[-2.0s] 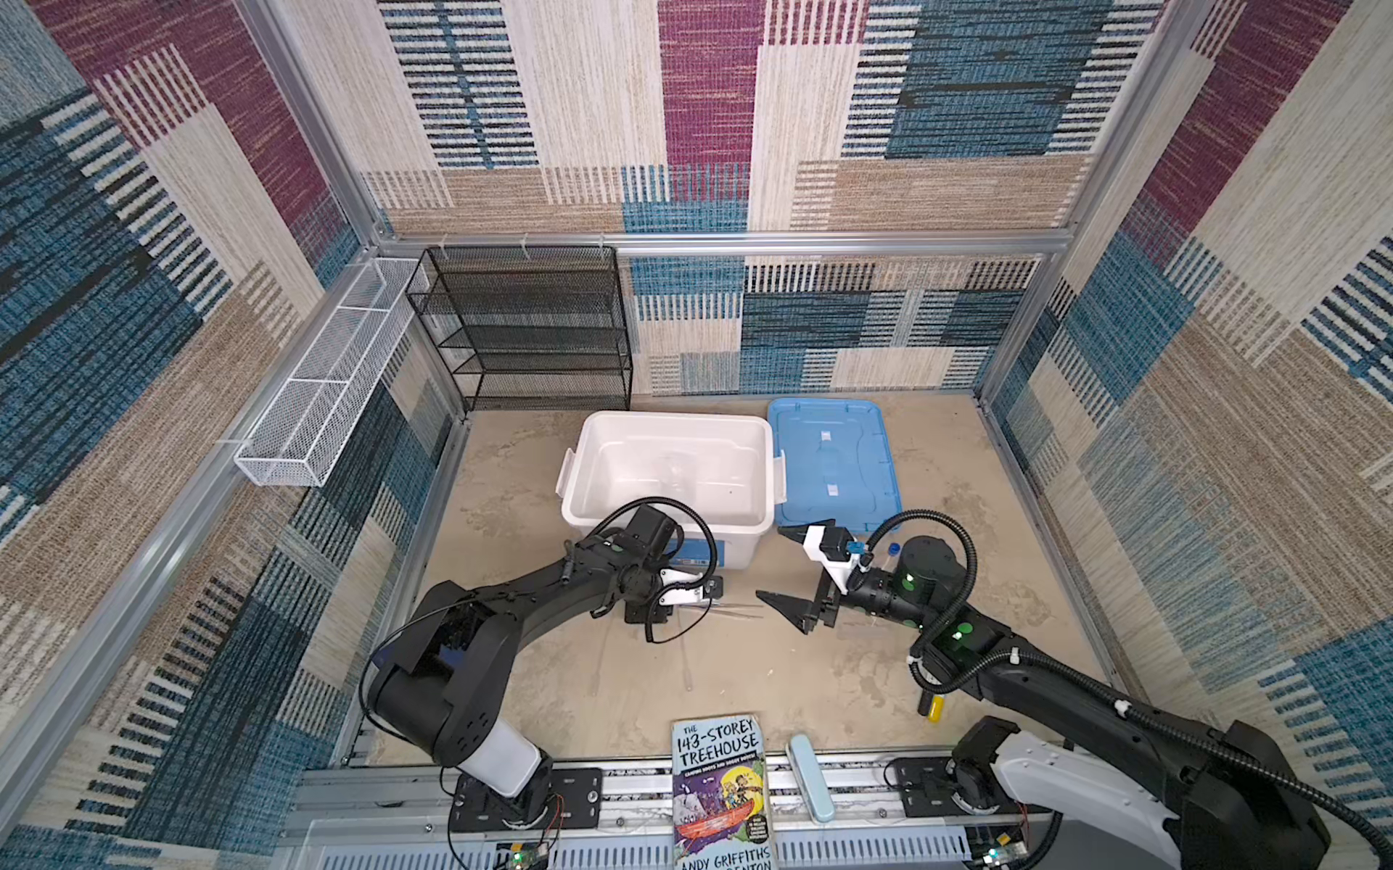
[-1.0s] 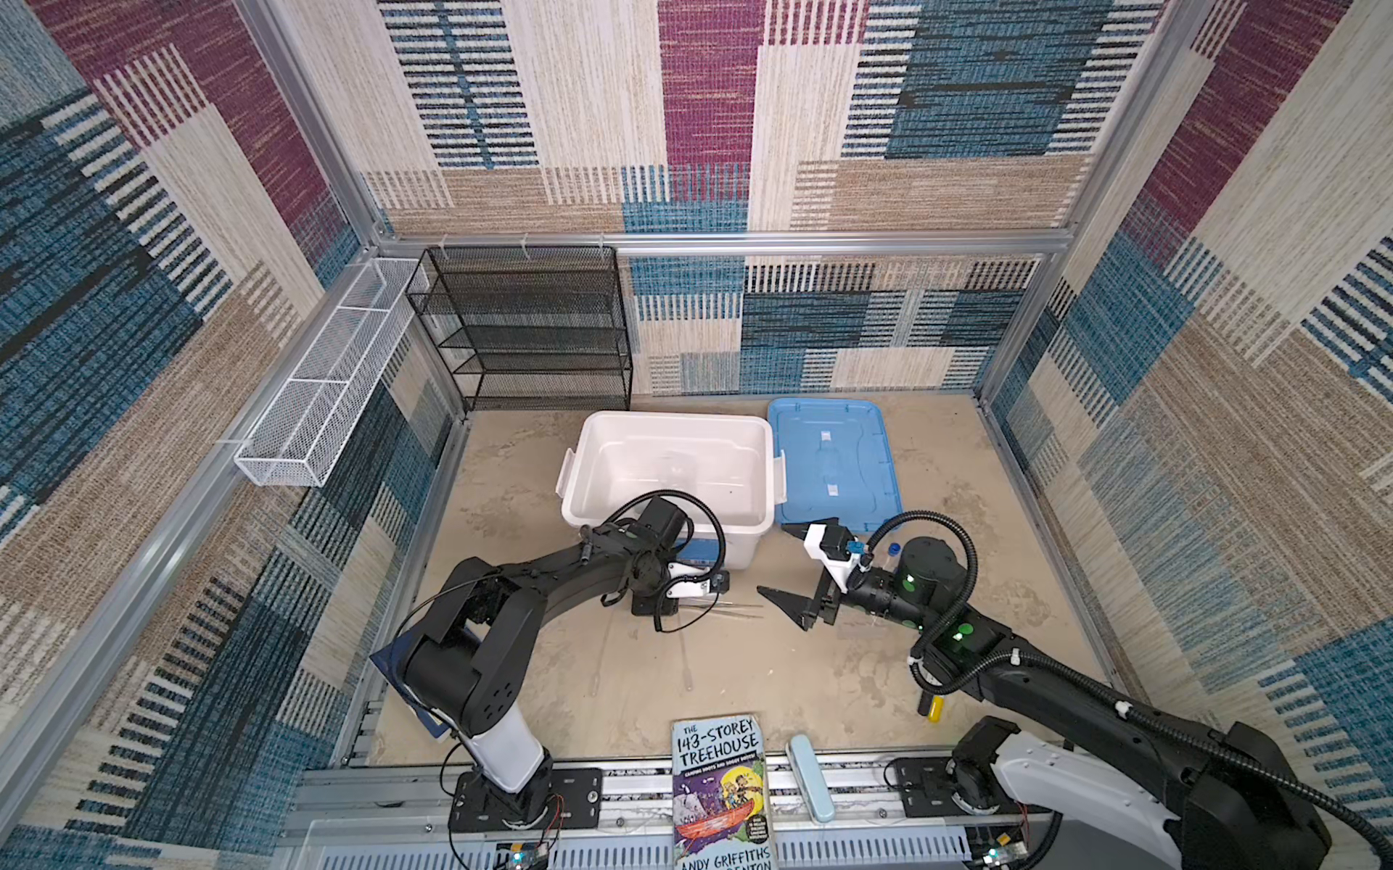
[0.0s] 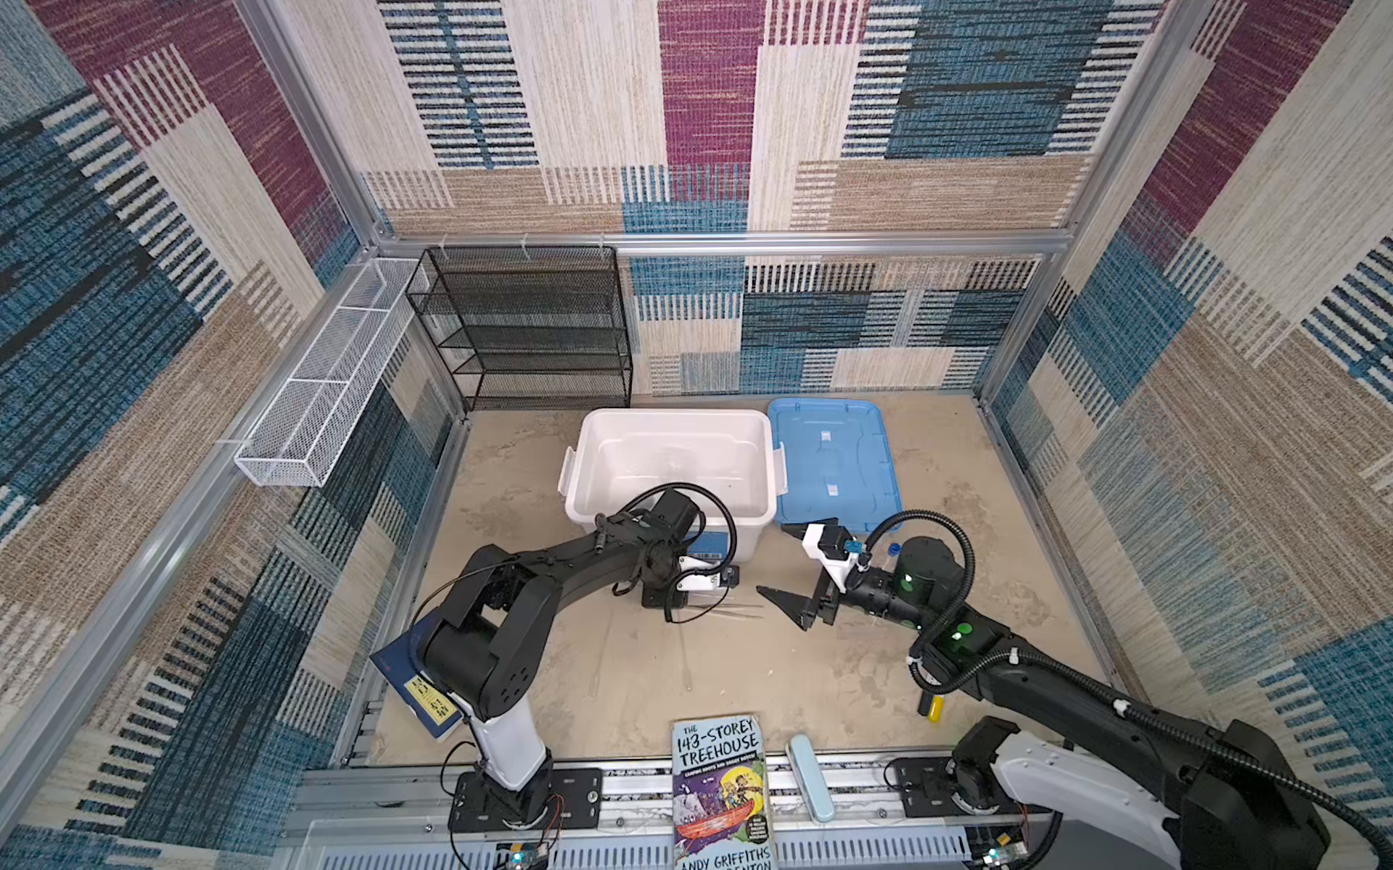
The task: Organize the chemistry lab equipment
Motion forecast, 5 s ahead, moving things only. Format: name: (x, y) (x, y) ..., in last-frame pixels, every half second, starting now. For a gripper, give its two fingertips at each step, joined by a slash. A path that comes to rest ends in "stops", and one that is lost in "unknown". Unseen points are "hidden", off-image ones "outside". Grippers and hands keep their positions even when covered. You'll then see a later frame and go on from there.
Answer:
thin metal spatula: (657, 609) (657, 609) (657, 609) (656, 607) (652, 599) (644, 585) (654, 537) (665, 496) stops
robot's left gripper: (679, 592)/(678, 599) (676, 599)/(675, 604) (678, 597)/(678, 598) (670, 600)/(670, 602) (669, 587)/(669, 588) (668, 559)/(668, 561) (673, 508)/(674, 509) (698, 469)/(698, 471) (695, 491)/(696, 493) (696, 505)/(696, 506) (701, 509)/(701, 510)
robot's right gripper: (757, 588)/(781, 529) (757, 586)/(781, 527) (757, 586)/(782, 529) (757, 587)/(781, 529) (759, 584)/(784, 526) (752, 573)/(777, 516) (737, 555)/(760, 498) (747, 503)/(780, 453) (746, 496)/(778, 449) stops

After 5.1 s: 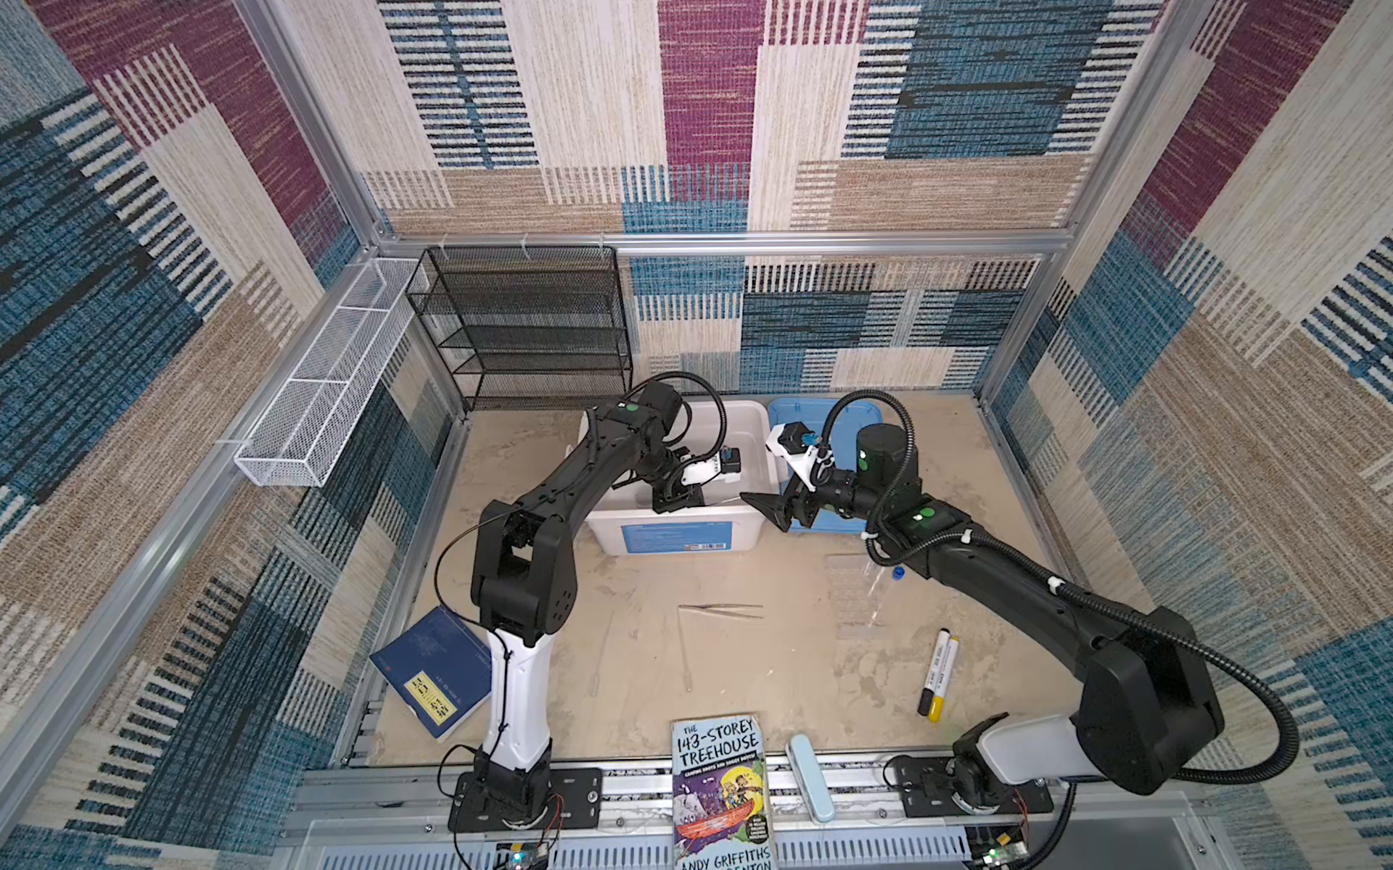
robot's left gripper: (701, 507)/(701, 508) (698, 491)/(698, 492) (693, 470)/(693, 471) (695, 485)/(695, 486) (693, 494)/(693, 495) (694, 501)/(694, 502) (693, 493)/(693, 499) (693, 463)/(694, 478) (694, 418)/(708, 475) (724, 521)/(741, 579) (731, 592)/(739, 627)
robot's right gripper: (742, 494)/(767, 448) (741, 496)/(767, 450) (742, 499)/(766, 453) (735, 489)/(760, 444) (728, 485)/(752, 442) (726, 488)/(749, 447) (727, 486)/(752, 444) (733, 483)/(759, 439) (755, 480)/(789, 429) (773, 524)/(806, 475) (780, 564)/(809, 525)

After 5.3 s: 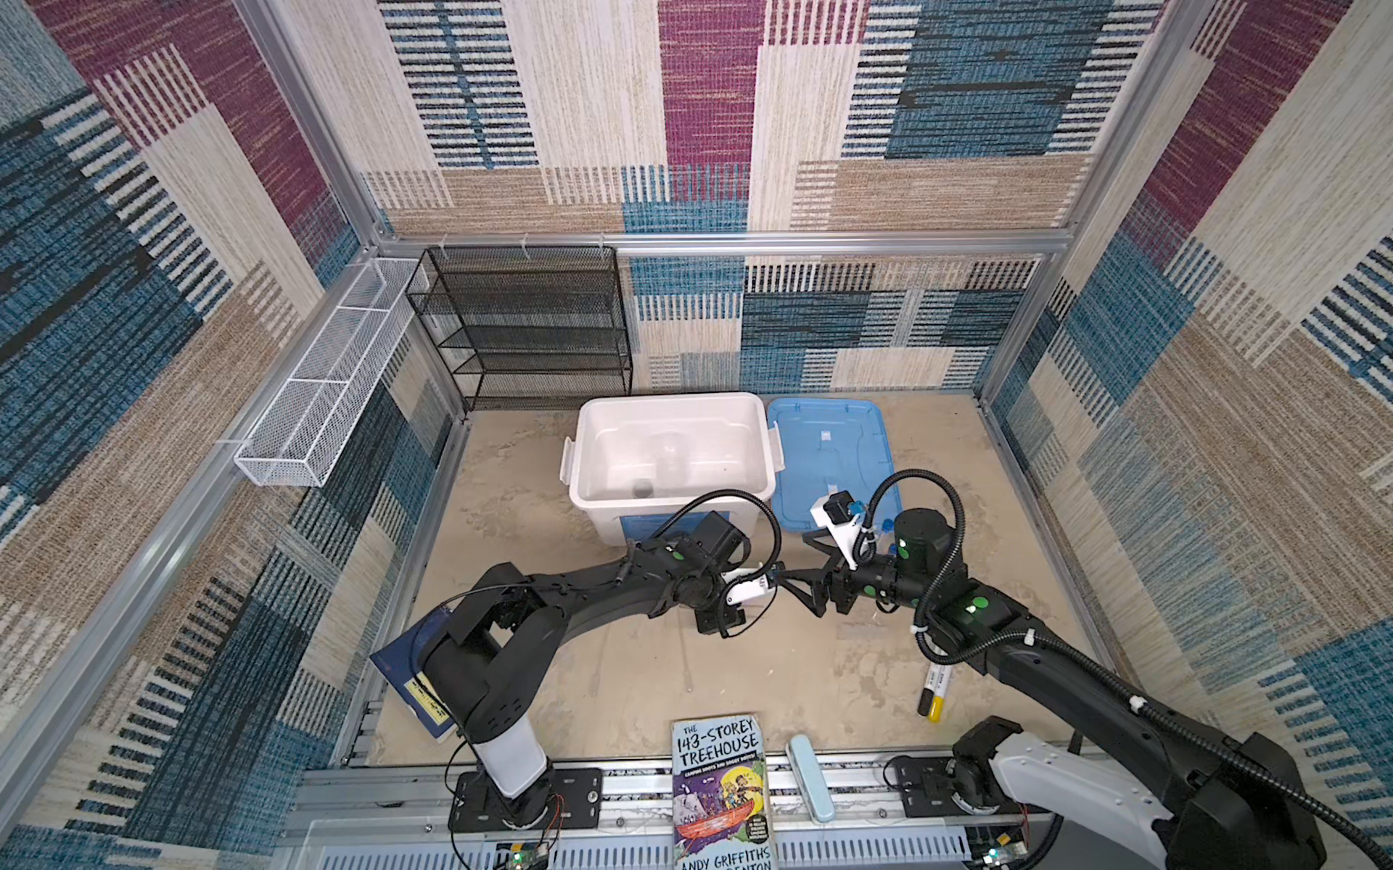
metal tweezers: (720, 609) (720, 609) (720, 609) (716, 598) (713, 546) (712, 489) (696, 476) (681, 464) stops
robot's left gripper: (735, 594)/(741, 623) (731, 602)/(734, 627) (732, 611)/(732, 616) (732, 594)/(732, 596) (729, 533)/(730, 535) (719, 462)/(721, 463) (692, 406)/(694, 406) (676, 421)/(677, 421) (677, 441)/(679, 441) (678, 455)/(680, 455) (683, 459)/(685, 459)
robot's right gripper: (776, 575)/(803, 539) (775, 577)/(802, 542) (778, 576)/(807, 540) (780, 574)/(809, 537) (781, 527)/(815, 487) (753, 474)/(789, 431) (727, 433)/(766, 397) (718, 422)/(758, 395) (711, 432)/(747, 408) (713, 441)/(748, 417) (714, 449)/(746, 424)

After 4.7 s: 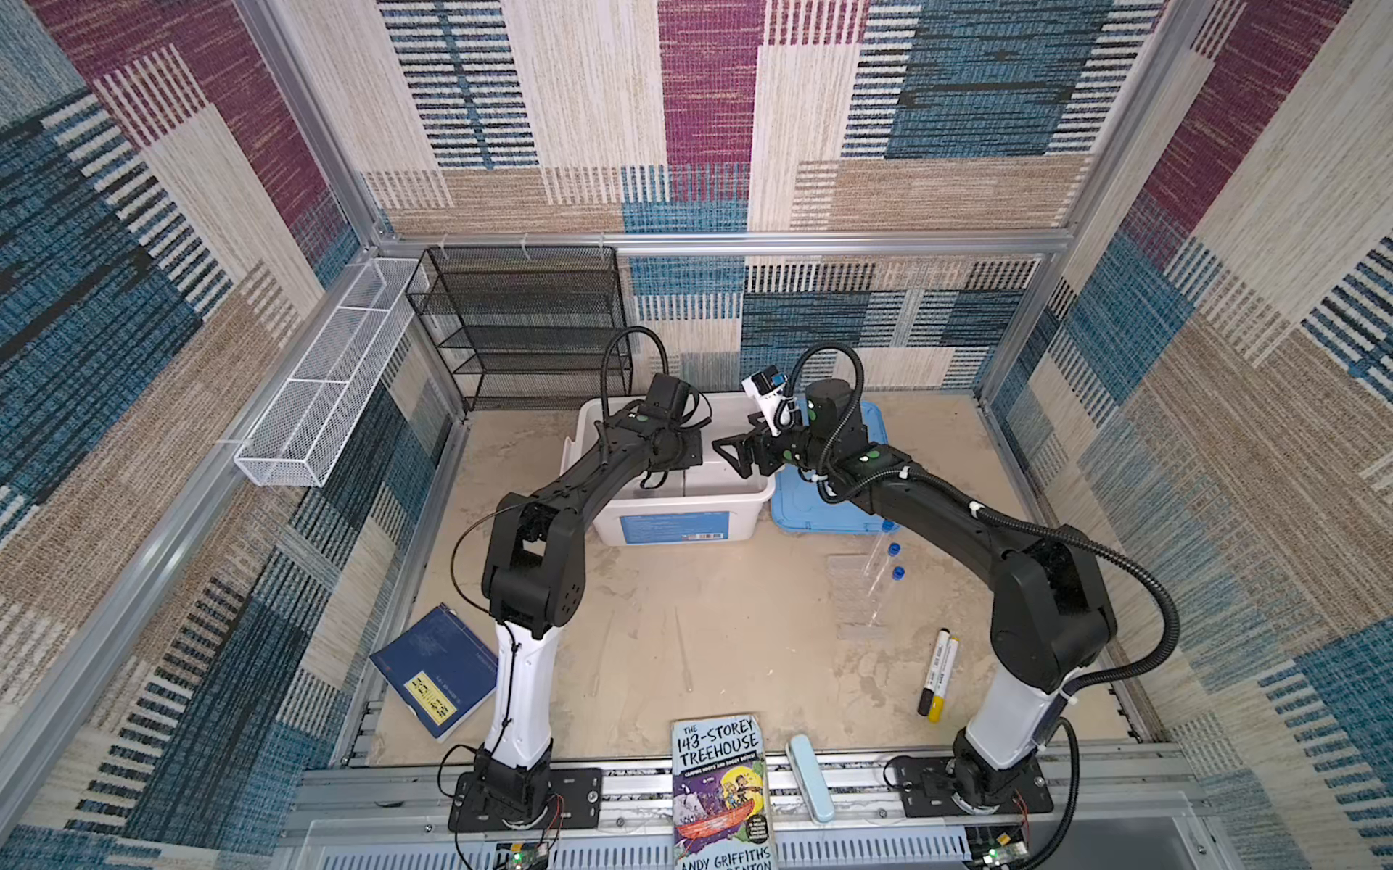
robot's left gripper: (684, 455)/(685, 455) (679, 451)/(680, 451) (680, 464)/(682, 464) (684, 472)/(685, 472) (686, 477)/(688, 477) (687, 485)/(688, 485) (687, 487)/(688, 487) (690, 486)/(691, 485) (688, 486)/(694, 485) (686, 487)/(694, 486) (676, 484)/(696, 482)

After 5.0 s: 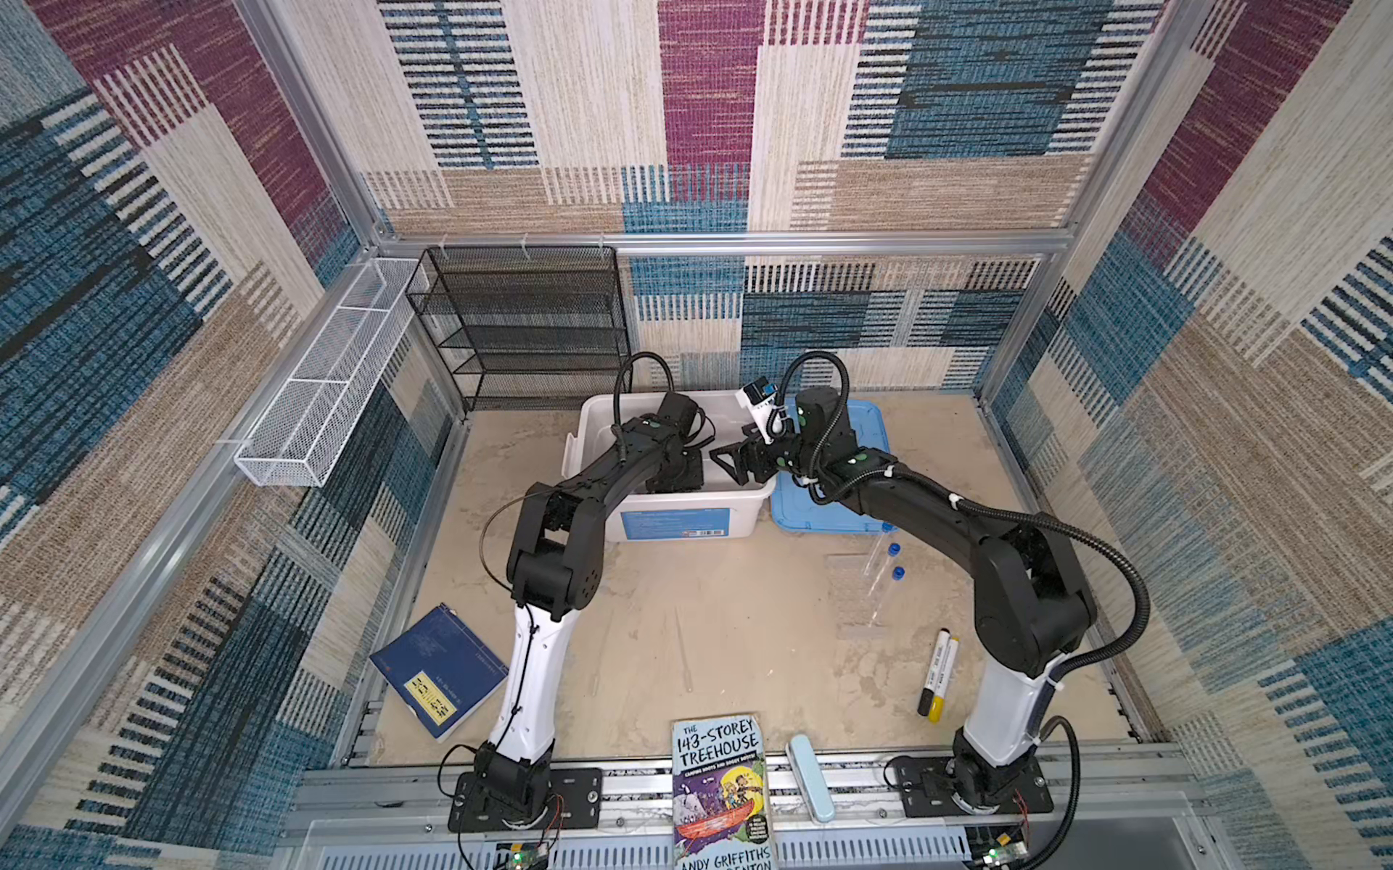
clear plastic pipette: (683, 650) (683, 650) (683, 650) (683, 650) (683, 650) (683, 650) (683, 650) (683, 650) (683, 650) (683, 647) (680, 603)
robot's left gripper: (676, 484)/(696, 482) (662, 459)/(712, 453) (659, 441)/(711, 432) (633, 515)/(682, 498) (648, 623)/(690, 608) (661, 652)/(691, 642) (670, 656)/(689, 651) (679, 658)/(691, 655) (685, 659)/(691, 658) (686, 659)/(688, 659) (693, 602)/(694, 602)
robot's right gripper: (711, 454)/(743, 430) (718, 441)/(753, 413) (752, 453)/(793, 415) (750, 516)/(781, 468) (730, 567)/(760, 521) (725, 577)/(756, 536) (726, 579)/(756, 540) (727, 581)/(757, 542) (729, 581)/(760, 542) (730, 580)/(761, 541) (733, 565)/(764, 524)

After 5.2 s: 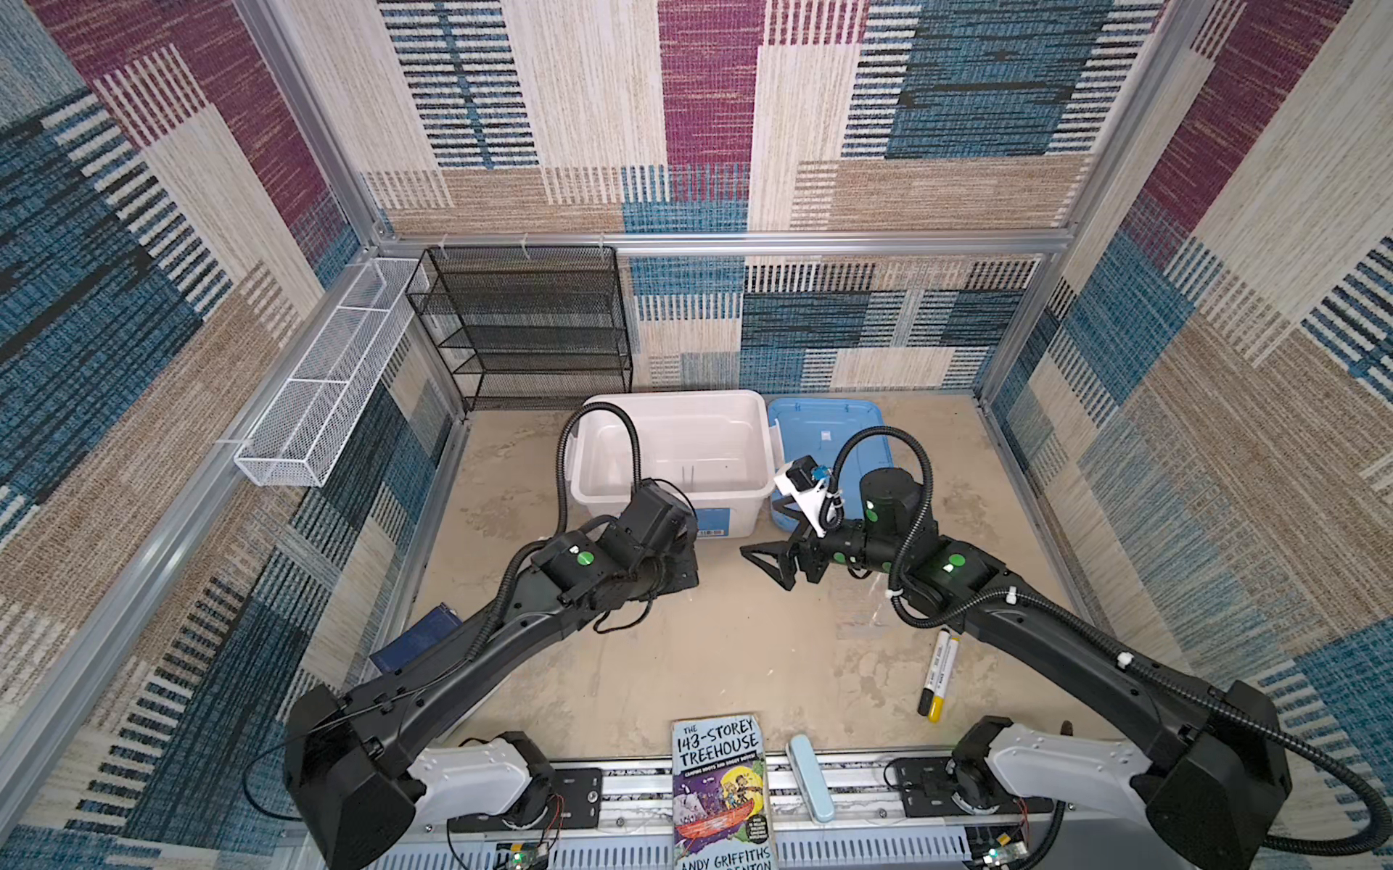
clear plastic pipette: (679, 585) (686, 487) (710, 457) (726, 452) (727, 461) (727, 470) hidden hidden hidden hidden hidden
robot's left gripper: (683, 564)/(684, 564) (697, 463)/(699, 463) (729, 430)/(731, 430) (741, 442)/(742, 441) (739, 458)/(740, 458) (741, 473)/(742, 472) (741, 483)/(742, 483) (740, 493)/(741, 493) (739, 499)/(740, 499) (738, 500)/(743, 499) (728, 493)/(745, 489)
robot's right gripper: (741, 551)/(772, 507) (756, 479)/(788, 435) (774, 443)/(810, 404) (775, 437)/(812, 405) (774, 440)/(813, 411) (773, 436)/(812, 406) (773, 439)/(812, 409) stops

